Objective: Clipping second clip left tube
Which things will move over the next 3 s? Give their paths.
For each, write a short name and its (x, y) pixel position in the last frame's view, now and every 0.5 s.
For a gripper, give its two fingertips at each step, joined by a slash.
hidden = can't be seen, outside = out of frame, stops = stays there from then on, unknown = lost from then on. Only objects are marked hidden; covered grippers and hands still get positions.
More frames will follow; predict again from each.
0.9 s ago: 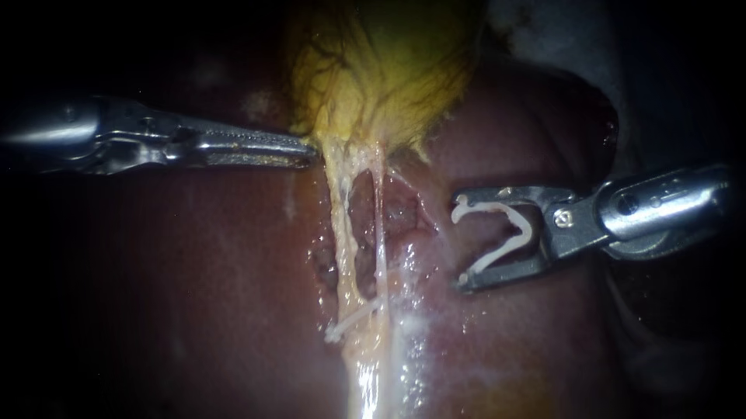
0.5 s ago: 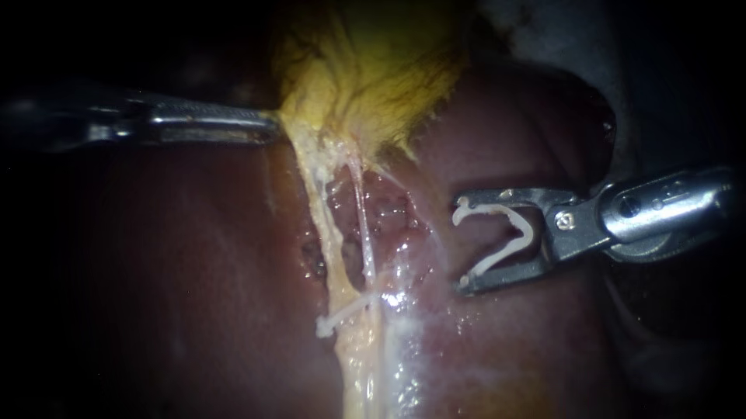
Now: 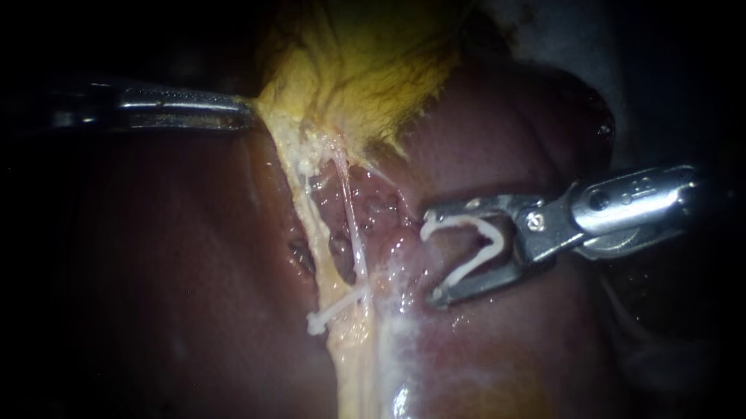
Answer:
white surgical clip: (463, 255) (396, 271) (373, 271) (352, 275) (337, 288) (330, 303) (323, 299)
right gripper: (423, 216)/(430, 303) (359, 236)/(368, 318) (338, 242)/(346, 313) (315, 250)/(327, 319) (298, 268)/(317, 334) (291, 291)/(311, 343) (282, 301)/(289, 326)

